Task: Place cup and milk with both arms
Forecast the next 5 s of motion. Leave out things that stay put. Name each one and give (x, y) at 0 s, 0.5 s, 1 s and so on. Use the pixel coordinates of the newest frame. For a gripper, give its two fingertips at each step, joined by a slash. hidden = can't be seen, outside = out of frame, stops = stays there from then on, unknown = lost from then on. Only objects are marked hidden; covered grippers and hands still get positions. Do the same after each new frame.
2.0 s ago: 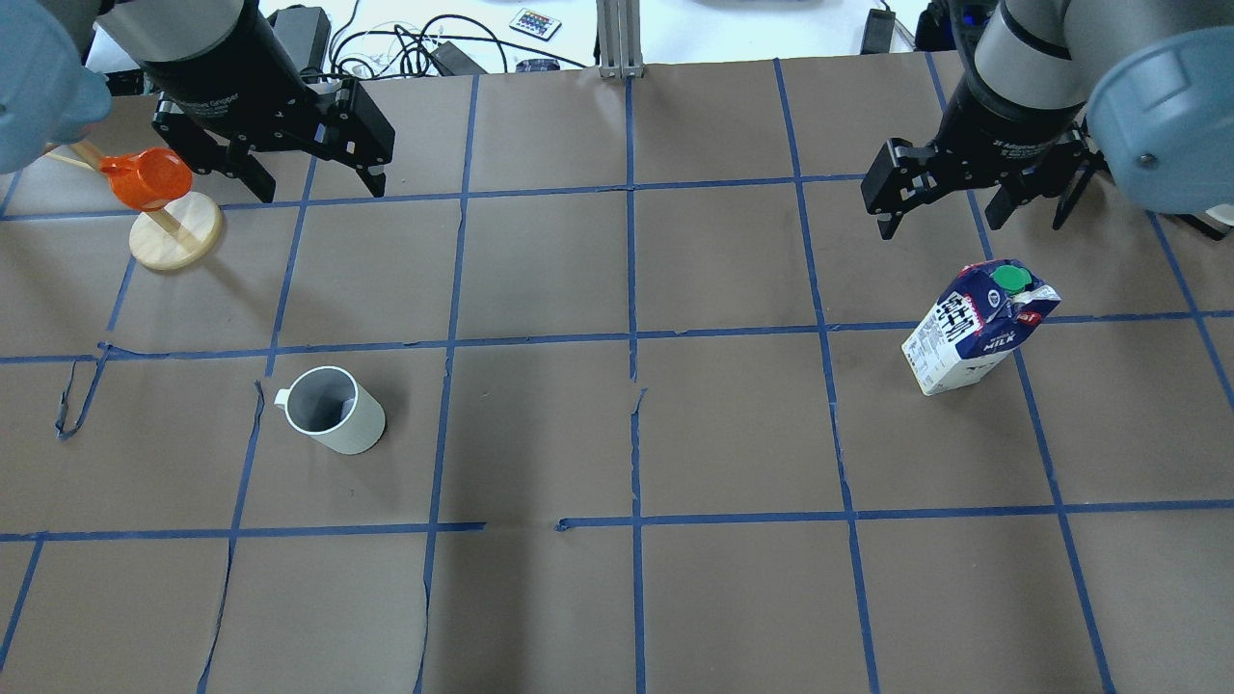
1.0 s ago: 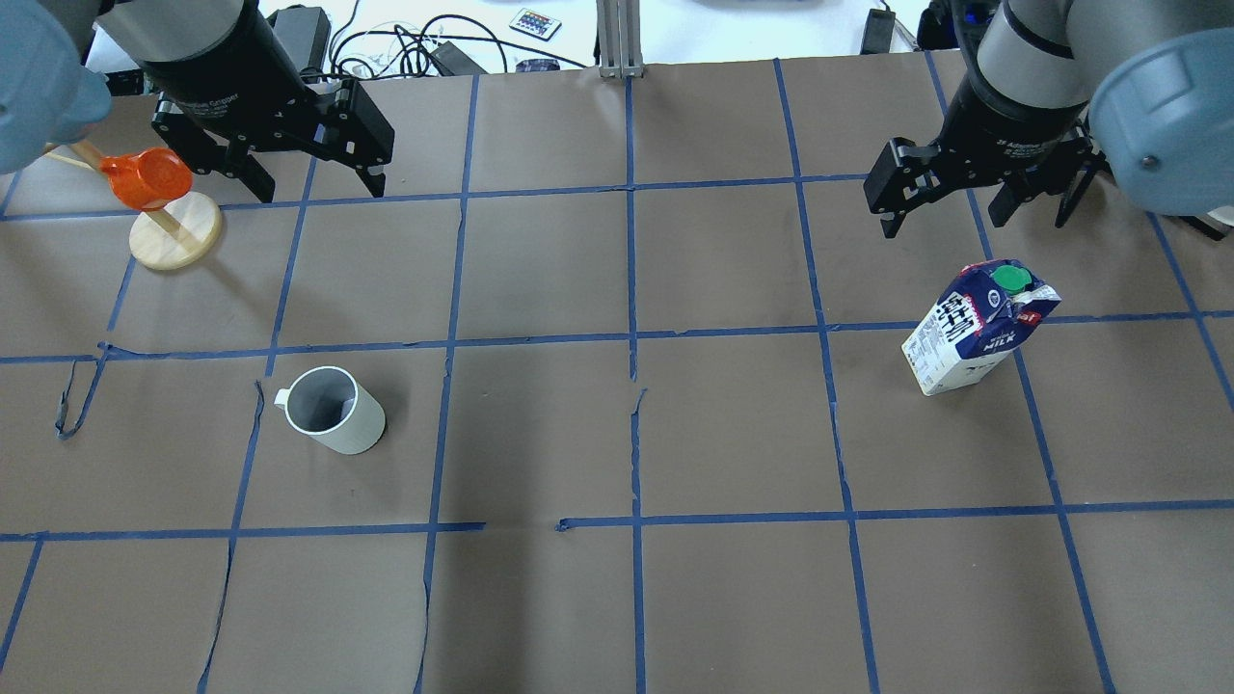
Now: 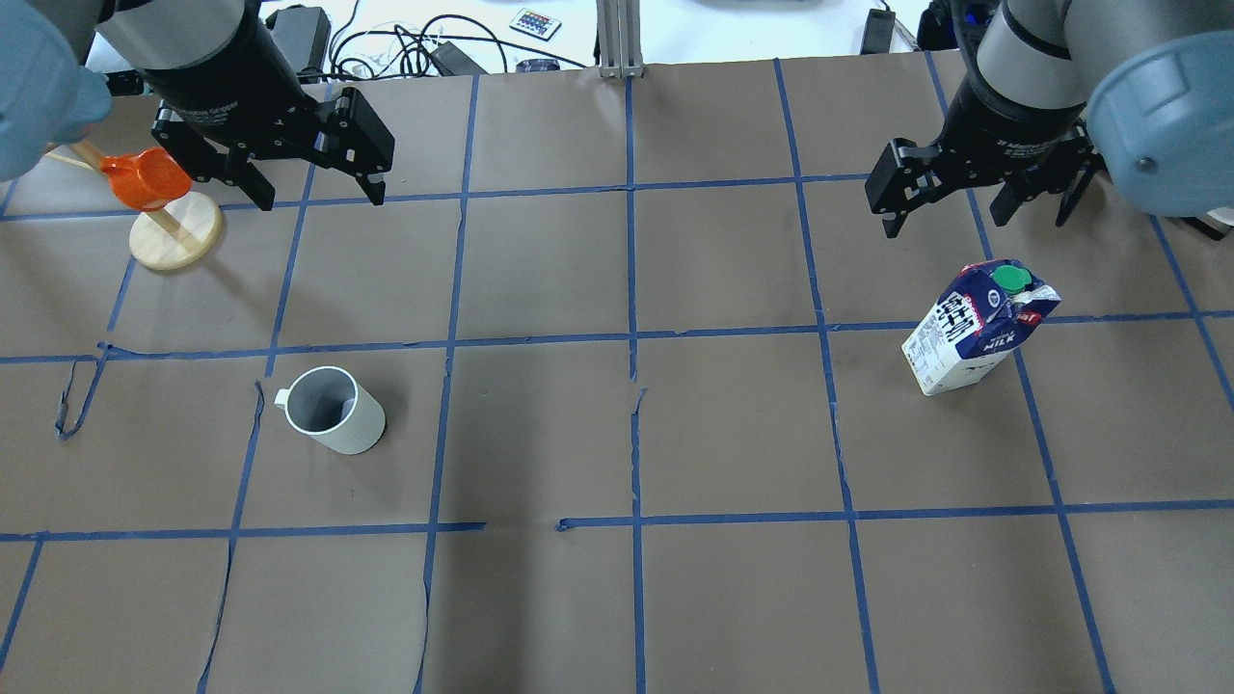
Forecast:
white mug: (334, 411) (334, 411) (334, 411) (334, 411) (334, 411) (334, 411) (334, 411) (364, 412) (435, 415) (507, 418) (590, 459)
robot's left gripper: (275, 202)/(376, 196) (275, 208)/(377, 201) (279, 215)/(379, 209) (310, 293)/(402, 287) (336, 357)/(414, 355) (324, 399)/(395, 403) (351, 407)/(372, 408) (365, 395)/(368, 395) (445, 372)/(448, 372) (556, 417)/(560, 417) (629, 448)/(632, 447)
robot's right gripper: (893, 228)/(992, 218) (893, 229)/(993, 218) (896, 230)/(995, 220) (950, 228)/(1047, 218) (966, 258)/(1054, 243) (975, 278)/(1056, 259) (971, 292)/(1048, 271) (972, 297)/(1048, 277) (976, 301)/(1037, 285) (990, 293)/(1022, 285) (994, 268)/(1028, 261)

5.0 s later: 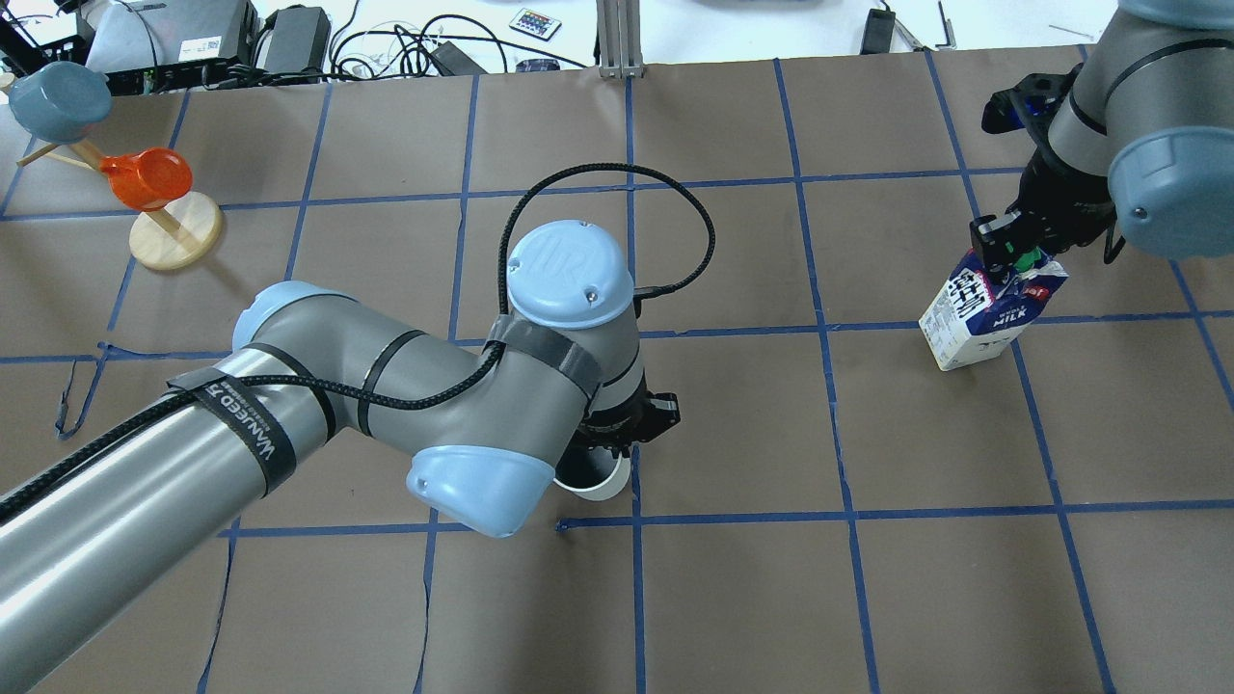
white mug: (590, 459) (624, 469) stops
blue and white milk carton: (989, 308) (982, 300) (942, 306) (896, 314) (850, 322) (783, 353) (751, 393) (726, 430) (723, 434) stops
robot's left gripper: (629, 448)/(632, 447) (656, 455)/(659, 454) (645, 461)/(681, 457) (608, 373)/(690, 368) (453, 234)/(550, 224) (321, 233)/(423, 224) (286, 250)/(385, 245) (280, 247)/(379, 243) (273, 243)/(373, 238) (263, 244)/(364, 243) (263, 245)/(364, 243)
robot's right gripper: (994, 268)/(1028, 261) (990, 261)/(1024, 256) (981, 264)/(1015, 260) (952, 262)/(986, 260) (852, 284)/(887, 284) (758, 334)/(794, 335) (733, 382)/(768, 384) (715, 399)/(750, 400) (706, 402)/(746, 404) (696, 391)/(753, 394) (692, 298)/(785, 306)

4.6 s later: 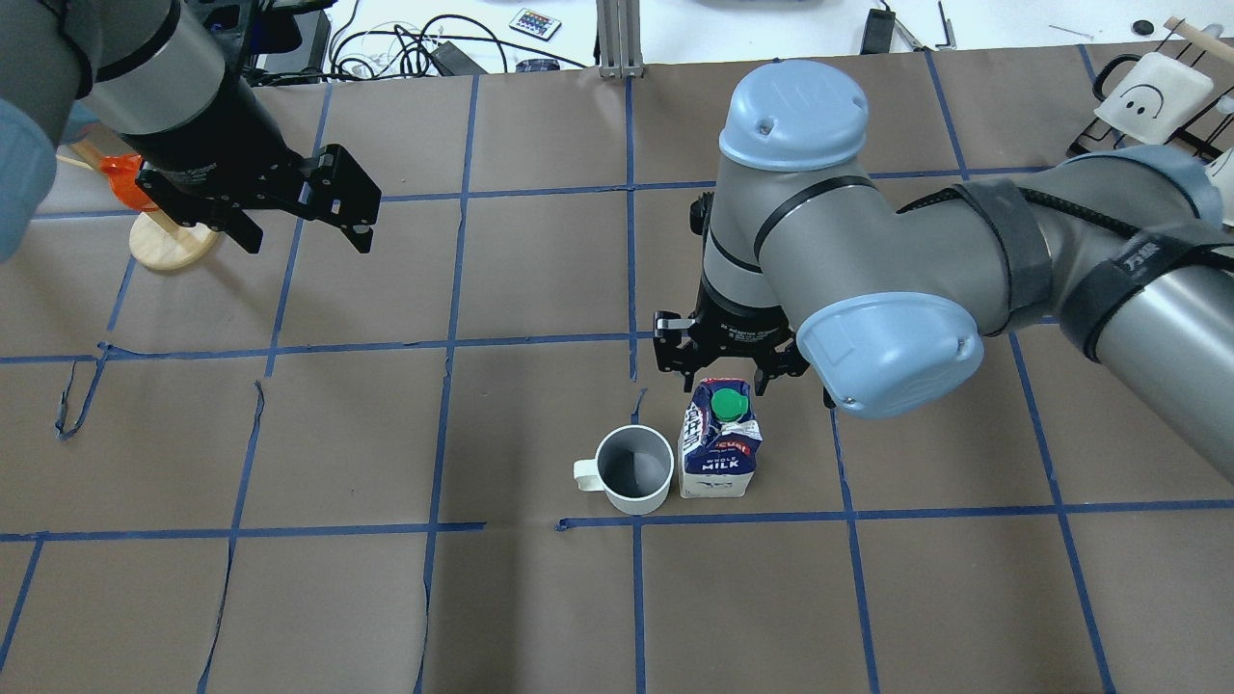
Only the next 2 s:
robot's right gripper: (694, 382)/(756, 386) (701, 280)/(794, 289) (833, 241)/(933, 250) (854, 230)/(957, 237) (847, 226)/(950, 235)

